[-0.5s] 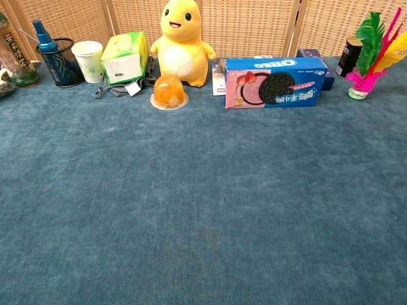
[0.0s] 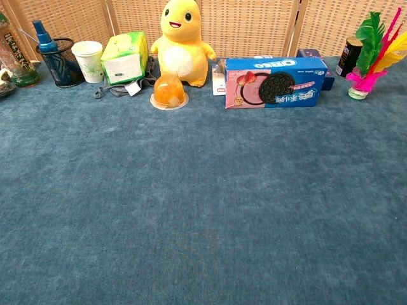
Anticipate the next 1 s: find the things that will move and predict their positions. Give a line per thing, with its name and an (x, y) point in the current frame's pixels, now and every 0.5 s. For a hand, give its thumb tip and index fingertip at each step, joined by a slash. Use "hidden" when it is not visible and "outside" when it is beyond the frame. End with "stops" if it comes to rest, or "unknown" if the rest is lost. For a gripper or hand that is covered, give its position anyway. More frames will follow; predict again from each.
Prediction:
robot hand: outside (355, 162)/(301, 104) (316, 127)/(259, 104)

